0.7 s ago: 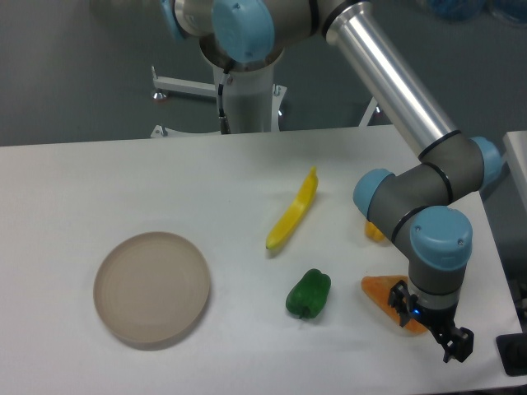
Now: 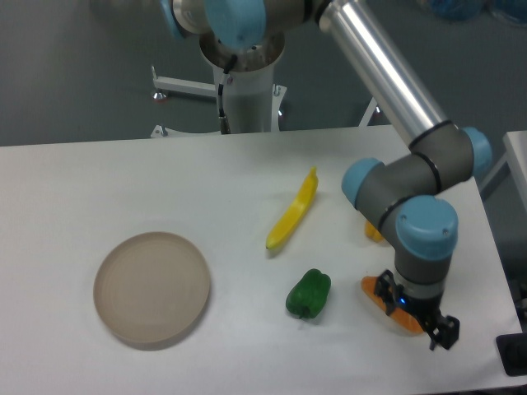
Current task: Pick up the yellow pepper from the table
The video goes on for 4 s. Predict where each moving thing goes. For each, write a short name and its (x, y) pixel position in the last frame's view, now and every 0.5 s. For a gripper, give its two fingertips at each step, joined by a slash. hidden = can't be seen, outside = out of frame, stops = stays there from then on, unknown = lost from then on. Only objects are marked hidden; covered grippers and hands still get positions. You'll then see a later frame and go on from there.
yellow pepper: (383, 220) (383, 220) (383, 220) (383, 220) (383, 220) (380, 220) (384, 225) (381, 240) (380, 252)
gripper: (434, 348)/(393, 316) (415, 278)/(375, 250) (411, 230)/(374, 204) (400, 222)/(366, 197) (401, 220)/(367, 196) (398, 216)/(376, 200) (405, 216)/(387, 205) (407, 236)/(387, 224) (394, 253)/(374, 240)

